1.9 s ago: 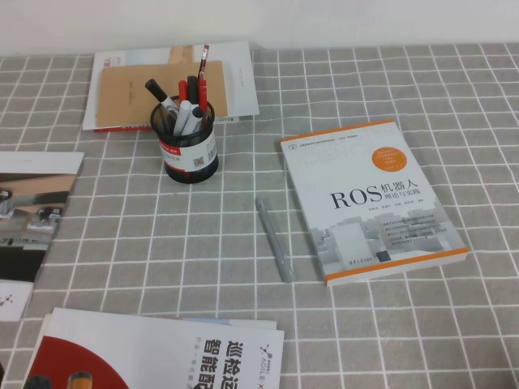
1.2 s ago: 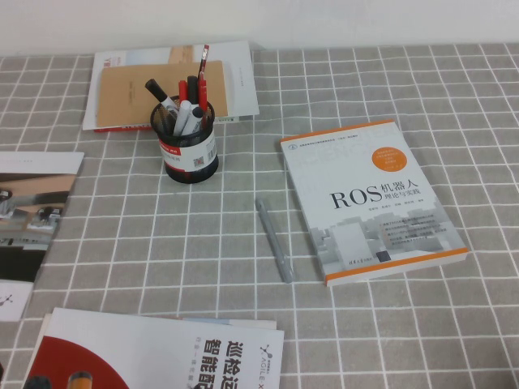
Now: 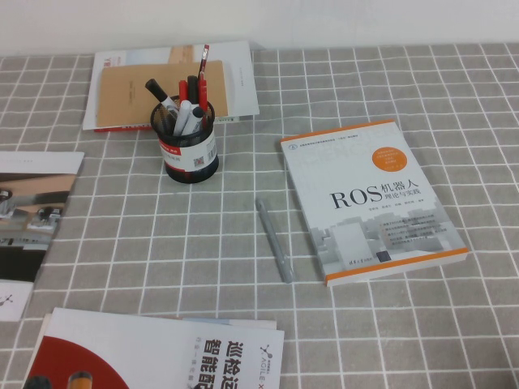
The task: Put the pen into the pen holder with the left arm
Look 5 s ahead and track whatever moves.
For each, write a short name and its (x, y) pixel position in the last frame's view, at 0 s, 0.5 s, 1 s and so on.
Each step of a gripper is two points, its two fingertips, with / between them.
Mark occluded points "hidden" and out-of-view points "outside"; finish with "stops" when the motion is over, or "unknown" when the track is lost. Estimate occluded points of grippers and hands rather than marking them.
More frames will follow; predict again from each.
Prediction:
gray pen: (274, 240) (274, 240) (274, 240) (274, 240) (274, 240) (274, 240) (274, 240) (274, 240) (272, 241) (270, 220) (269, 193)
robot's left gripper: outside (10, 328)/(10, 328) (74, 295)/(74, 295) (211, 283)/(211, 283) (306, 268)/(306, 268) (279, 250)/(298, 253) (257, 249)/(276, 249) (257, 240)/(292, 241) (258, 241)/(277, 242) (265, 243)/(270, 245) (273, 219)/(276, 220)

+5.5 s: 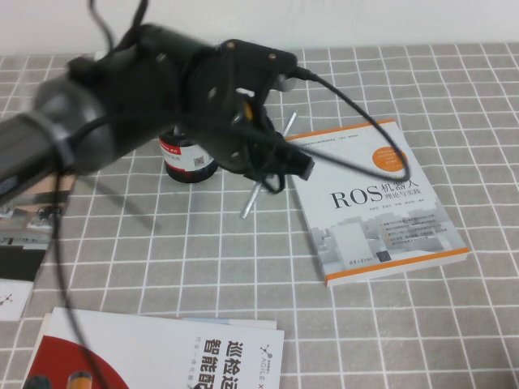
gray pen: (268, 165) (199, 81) (167, 67) (151, 67) (160, 85) (169, 104) stops
robot's left gripper: (266, 165)/(270, 166) (195, 95)/(199, 96) (139, 54)/(143, 55) (154, 68)/(158, 68) (160, 87)/(163, 87) (146, 87)/(172, 90) (152, 35)/(154, 35) (71, 158)/(71, 158) (80, 257)/(80, 257) outside outside

